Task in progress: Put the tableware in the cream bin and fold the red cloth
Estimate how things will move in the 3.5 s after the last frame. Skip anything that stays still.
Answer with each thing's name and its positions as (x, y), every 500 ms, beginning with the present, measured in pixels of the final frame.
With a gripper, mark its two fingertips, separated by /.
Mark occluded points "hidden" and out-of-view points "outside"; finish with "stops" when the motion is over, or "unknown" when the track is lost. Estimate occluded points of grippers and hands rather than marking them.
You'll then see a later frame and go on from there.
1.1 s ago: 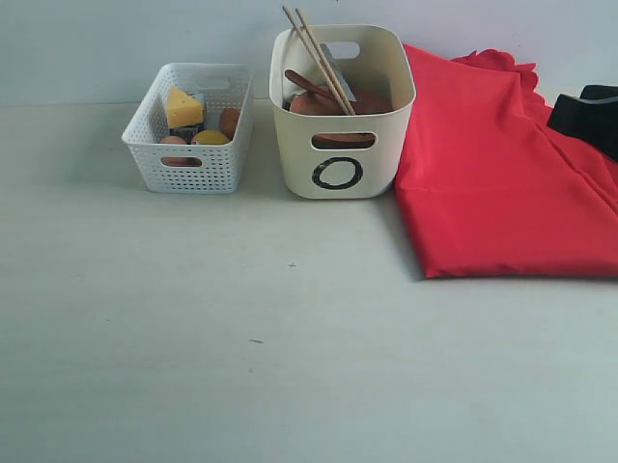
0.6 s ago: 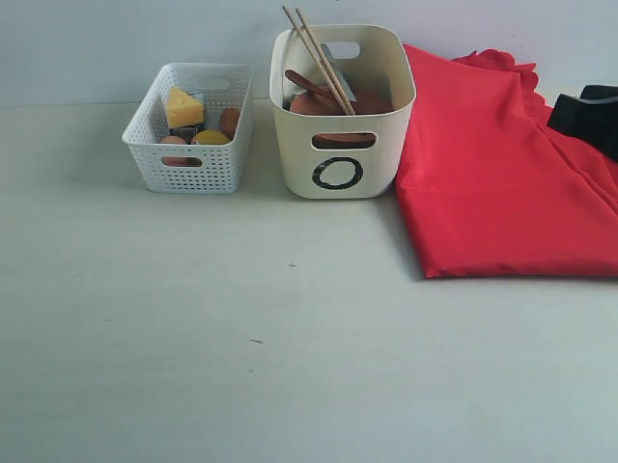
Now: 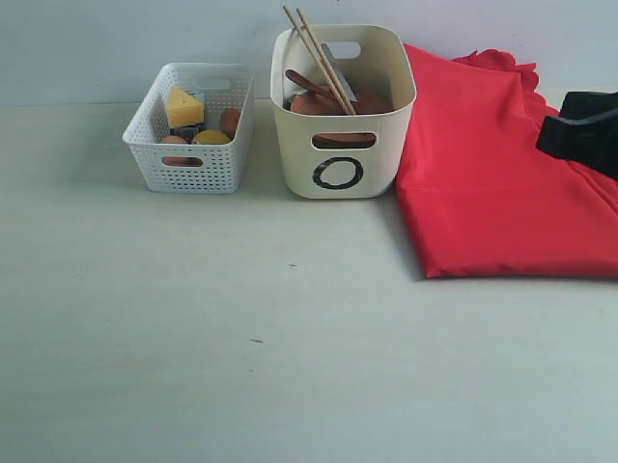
robot's right gripper: (568, 104)/(568, 104) outside outside outside outside stops

